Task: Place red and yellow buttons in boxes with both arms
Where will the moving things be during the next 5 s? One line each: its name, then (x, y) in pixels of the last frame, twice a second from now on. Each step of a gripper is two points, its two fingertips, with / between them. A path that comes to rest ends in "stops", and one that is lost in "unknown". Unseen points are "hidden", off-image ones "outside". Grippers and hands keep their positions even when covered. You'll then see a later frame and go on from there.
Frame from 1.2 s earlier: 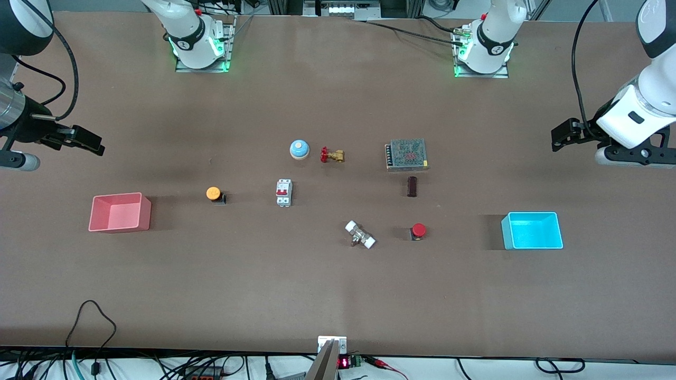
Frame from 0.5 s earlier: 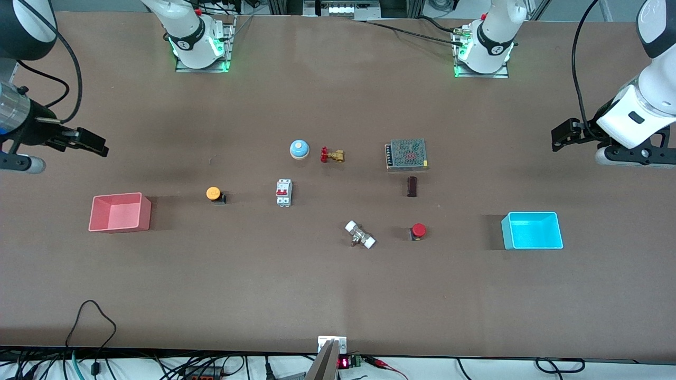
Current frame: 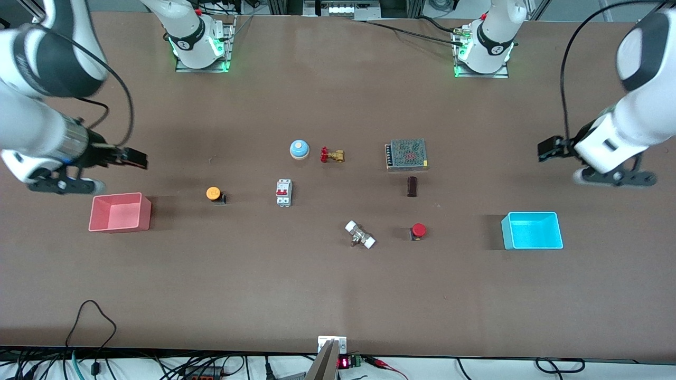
yellow push button: (215, 195) (215, 195) (215, 195) (215, 195) (215, 195) (215, 195) (210, 196) (154, 200) (109, 205) (112, 211) (121, 213)
red push button: (418, 231) (418, 231) (418, 231) hidden hidden hidden (517, 232) (530, 228) stops
robot's left gripper: (539, 159)/(578, 162) (467, 209)/(502, 210) (414, 244)/(445, 242) (400, 238)/(428, 235) (406, 234)/(420, 233) (424, 243)/(435, 241) (512, 237)/(525, 236) (526, 230)/(538, 229) (518, 230)/(530, 229) (515, 230)/(540, 230) (538, 223)/(572, 223)
robot's right gripper: (110, 165)/(146, 167) (163, 188)/(194, 191) (197, 198)/(226, 201) (201, 201)/(229, 202) (204, 200)/(232, 201) (210, 199)/(226, 200) (210, 201)/(223, 201) (151, 207)/(165, 207) (103, 211)/(118, 211) (111, 217)/(124, 217) (119, 217)/(132, 217)

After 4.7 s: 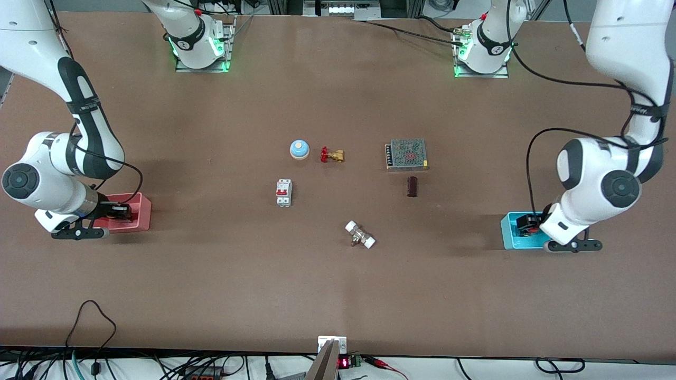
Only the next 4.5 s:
robot's left gripper: (521, 228)/(552, 227) (550, 213)/(590, 213) (559, 185)/(602, 186) (552, 151)/(595, 152) stops
robot's right gripper: (117, 217)/(130, 217) (117, 217)/(133, 217) (108, 217)/(137, 217) (82, 196)/(116, 195) (85, 157)/(124, 158) stops

